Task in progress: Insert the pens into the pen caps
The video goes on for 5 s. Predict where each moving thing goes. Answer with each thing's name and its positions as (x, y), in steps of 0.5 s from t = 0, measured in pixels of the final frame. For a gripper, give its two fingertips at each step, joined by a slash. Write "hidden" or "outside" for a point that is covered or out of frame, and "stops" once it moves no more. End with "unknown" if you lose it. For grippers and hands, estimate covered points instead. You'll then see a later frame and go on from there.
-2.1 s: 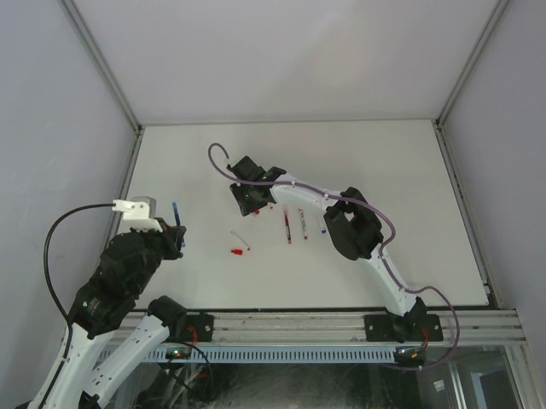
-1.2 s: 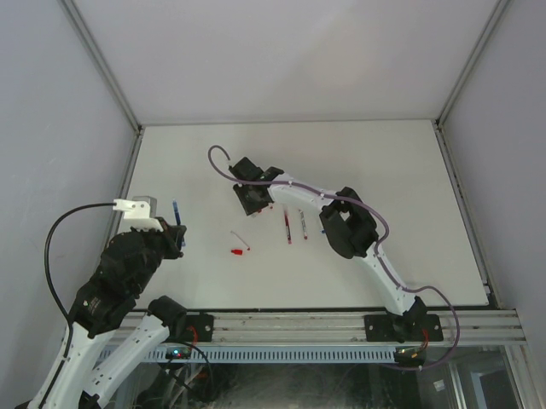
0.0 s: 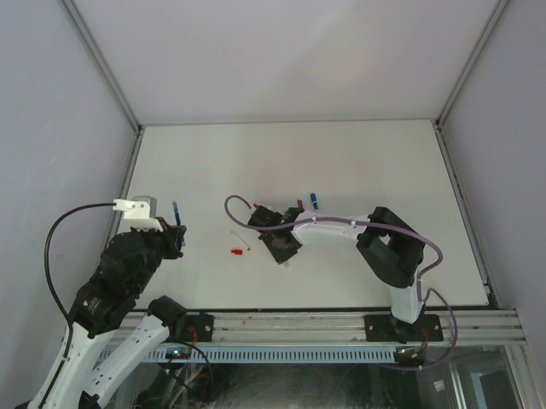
clear pen cap: (284, 262) (289, 268) (290, 273) (291, 273) (291, 273) (293, 272) (288, 238) (289, 234) (287, 226) (284, 217) (282, 211)
robot's right gripper: (282, 260)/(284, 259) (287, 267)/(288, 266) (286, 271)/(289, 269) (288, 274)/(291, 272) (290, 273)/(291, 272) (292, 267)/(292, 267) (288, 249)/(288, 249) (294, 231)/(294, 231) (285, 238)/(285, 238) (283, 230)/(283, 230) (280, 213)/(280, 213)

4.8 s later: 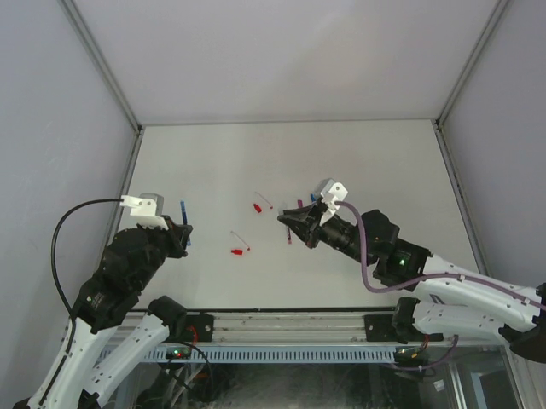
clear pen cap: (282, 210) (282, 212) hidden hidden hidden hidden (290, 278) stops
robot's right gripper: (280, 215)/(280, 215) (281, 219)/(281, 219) (272, 248)/(272, 248) (285, 275)/(285, 275) (290, 281)/(289, 278) (285, 281)/(284, 274) (271, 261)/(278, 252) (272, 243)/(285, 242) (279, 253)/(292, 261) (282, 269)/(292, 278) (287, 271)/(295, 280)

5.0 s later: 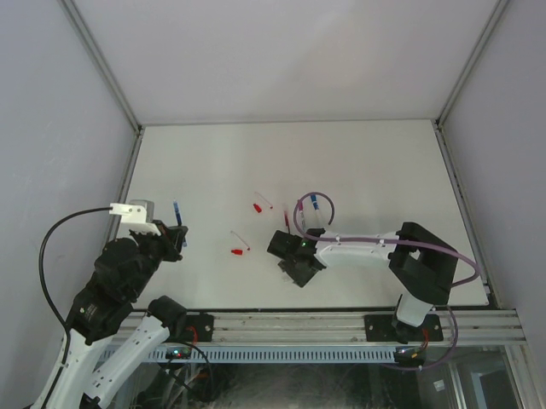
blue pen: (180, 224) (180, 224) (180, 224) (180, 224) (180, 224) (180, 224) (180, 224) (181, 224) (187, 223) (214, 223) (237, 222)
clear pen cap: (290, 278) (287, 277) (286, 275) (288, 276) (290, 278) (289, 280) (287, 281) (287, 282) (287, 264) (300, 224) (301, 211)
robot's left gripper: (184, 228)/(184, 228) (184, 228)/(184, 228) (184, 228)/(184, 228) (184, 228)/(184, 228) (184, 228)/(184, 228) (184, 228)/(184, 228) (184, 228)/(184, 228) (185, 228)/(185, 228) (190, 227)/(190, 227) (215, 226)/(215, 226) (242, 226)/(242, 226)
robot's right gripper: (287, 271)/(295, 280) (288, 272)/(292, 276) (289, 273)/(289, 273) (290, 269)/(290, 269) (291, 275)/(291, 275) (290, 278)/(290, 278) (285, 281)/(287, 280) (286, 281)/(287, 280) (286, 264)/(286, 264) (303, 221)/(303, 221) (303, 209)/(304, 209)

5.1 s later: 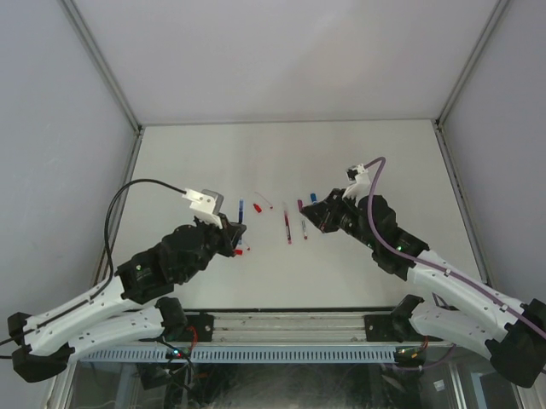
blue pen: (241, 222) (238, 220) (238, 221) (240, 221) (245, 223) (249, 226) (249, 227) (250, 227) (250, 229) (248, 232) (245, 234)
clear pen cap: (300, 210) (296, 203) (279, 194) (268, 188) (257, 187) (252, 191) (252, 193) (251, 198) (250, 202) (250, 206) (246, 209)
robot's left gripper: (243, 226)/(243, 226) (241, 224)/(241, 224) (241, 224)/(241, 224) (243, 224)/(244, 224) (250, 227)/(250, 227) (254, 230)/(254, 230) (254, 230)/(254, 231) (254, 231)/(254, 231) (253, 234)/(253, 234) (251, 235)/(251, 235) (247, 236)/(247, 236)
robot's right gripper: (303, 208)/(304, 208) (297, 204)/(298, 204) (280, 194)/(280, 194) (269, 187)/(270, 186) (256, 186)/(256, 186) (252, 190)/(252, 189) (252, 192)/(252, 192) (250, 196)/(251, 195) (249, 200)/(250, 200) (247, 205)/(247, 205) (243, 207)/(244, 206)

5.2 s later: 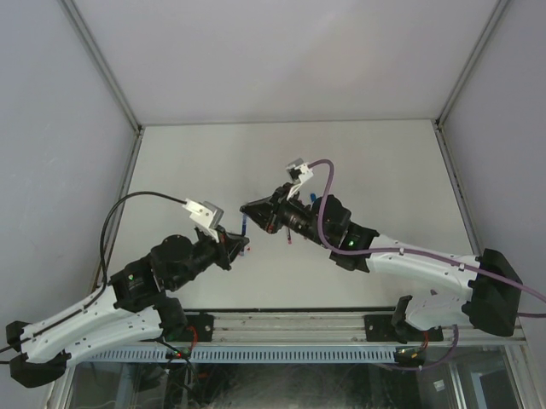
blue pen: (243, 234) (242, 244) (243, 248) (245, 246) (246, 234) (247, 227) (246, 227) (246, 227) (247, 228) stops
clear pen cap: (244, 210) (243, 221) (244, 226) (244, 226) (243, 214) (242, 206) (241, 205) (241, 206) (243, 207) hidden hidden
robot's left gripper: (246, 238)/(246, 238) (243, 247)/(243, 247) (244, 254)/(244, 254) (247, 252)/(247, 252) (252, 235)/(252, 235) (251, 229)/(251, 230) (250, 229)/(250, 229) (250, 230)/(250, 230) (251, 231)/(251, 231) (254, 233)/(254, 233) (255, 234)/(255, 234)
robot's right gripper: (242, 209)/(242, 209) (241, 224)/(242, 224) (242, 232)/(243, 232) (243, 229)/(244, 229) (250, 232)/(257, 226) (265, 231)/(279, 218) (276, 214)/(298, 198) (267, 206)/(288, 188) (258, 206)/(278, 189) (243, 197)/(256, 186) (239, 201)/(246, 194)

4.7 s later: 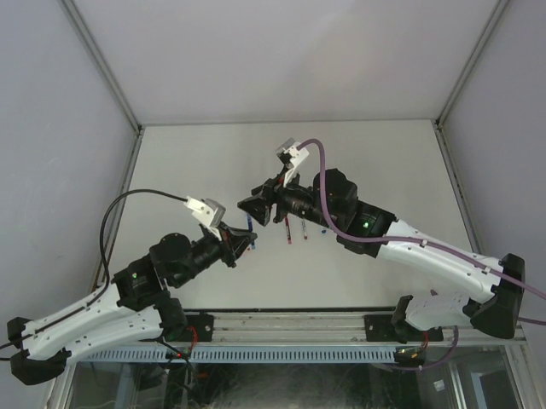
blue pen: (251, 230) (251, 230) (250, 234) (248, 240) (247, 247) (246, 249) (246, 251) (251, 241) (254, 235) stops
robot's left gripper: (255, 233)/(255, 233) (255, 234)/(255, 234) (255, 234)/(255, 234) (252, 238)/(252, 238) (248, 249)/(248, 249) (249, 253)/(249, 254) (247, 253)/(247, 253) (257, 242)/(257, 242) (256, 237)/(256, 237) stops
robot's right gripper: (239, 203)/(250, 193) (237, 203)/(244, 196) (239, 204)/(240, 203) (237, 210)/(238, 210) (242, 222)/(243, 221) (243, 228)/(244, 227) (240, 226)/(241, 226) (250, 219)/(255, 216) (267, 215)/(284, 201) (262, 229)/(275, 217) (256, 232)/(260, 227)

